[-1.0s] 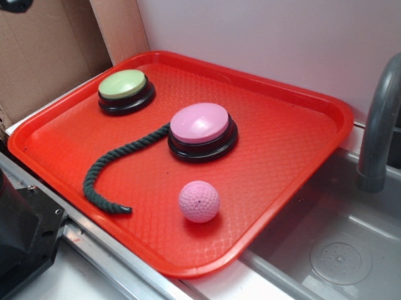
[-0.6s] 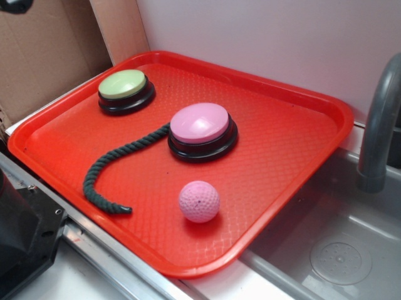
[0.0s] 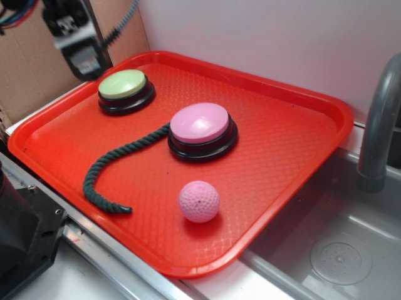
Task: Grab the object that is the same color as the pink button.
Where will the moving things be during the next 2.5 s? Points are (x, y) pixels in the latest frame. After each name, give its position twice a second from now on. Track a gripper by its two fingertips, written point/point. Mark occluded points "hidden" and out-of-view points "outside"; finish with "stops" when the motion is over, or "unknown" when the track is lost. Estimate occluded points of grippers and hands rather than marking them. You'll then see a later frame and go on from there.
pink golf ball: (199, 201) (199, 201) (199, 201) (200, 199) (199, 191) (159, 111)
robot's right gripper: (90, 35)/(100, 67) (193, 106)/(177, 150) (219, 168)/(193, 212) (214, 191)/(193, 236) (207, 186)/(196, 218) (141, 93)/(146, 115)

